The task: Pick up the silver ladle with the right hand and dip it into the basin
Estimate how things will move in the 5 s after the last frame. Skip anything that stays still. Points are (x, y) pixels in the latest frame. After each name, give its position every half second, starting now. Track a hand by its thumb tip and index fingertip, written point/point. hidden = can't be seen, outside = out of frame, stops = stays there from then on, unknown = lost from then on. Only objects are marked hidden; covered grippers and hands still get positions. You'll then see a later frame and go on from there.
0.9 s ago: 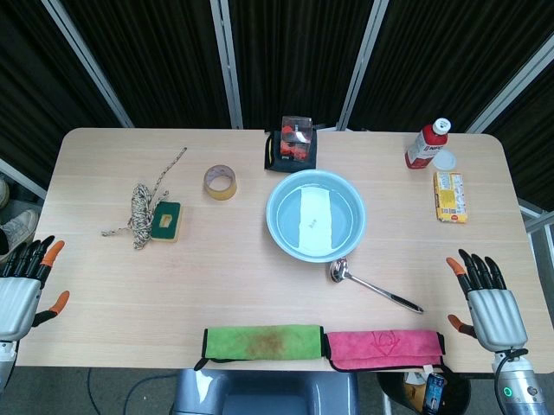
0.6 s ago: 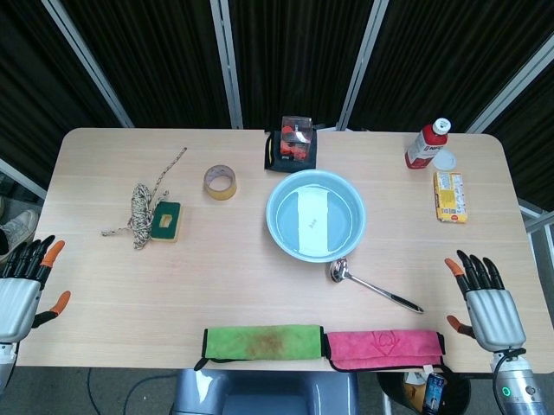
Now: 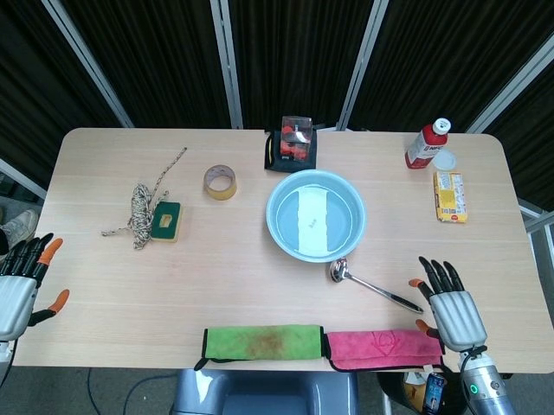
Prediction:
right hand: (417, 321)/(409, 283) (390, 319)/(383, 300) (383, 310)/(377, 292) (389, 297)/(381, 279) (388, 296)/(381, 279) (390, 297)/(384, 280) (391, 299)/(388, 281) (388, 303)/(386, 285) (385, 303)/(382, 287) (385, 302)/(382, 287) (385, 301)/(384, 291)

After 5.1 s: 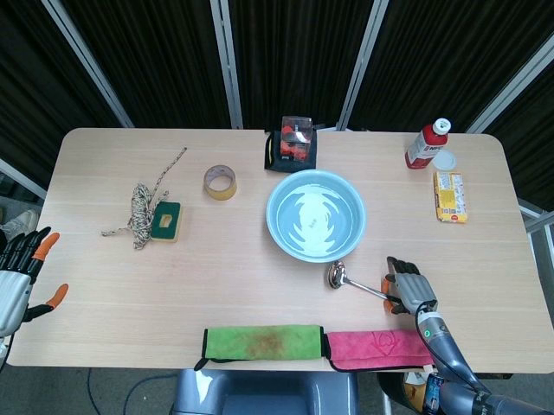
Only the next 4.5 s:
silver ladle: (373, 290) (374, 295) (376, 299) (382, 299) (388, 294) (399, 275) (384, 252) (358, 246) (342, 239) (333, 238)
left hand: (67, 284)/(58, 233) (66, 286)/(58, 234) (66, 286)/(57, 235) (65, 288)/(56, 236) (66, 289)/(57, 237) (69, 290)/(61, 238) (69, 286)/(61, 235) (64, 283)/(54, 231) (59, 278)/(48, 227) (57, 275)/(45, 224)
right hand: (385, 301)/(384, 292) (387, 301)/(386, 294) (392, 301)/(392, 295) (402, 302)/(402, 296) (410, 299)/(410, 293) (425, 282)/(425, 276) (408, 259)/(408, 252) (380, 250)/(380, 243) (366, 241)/(364, 235) (356, 240)/(355, 233)

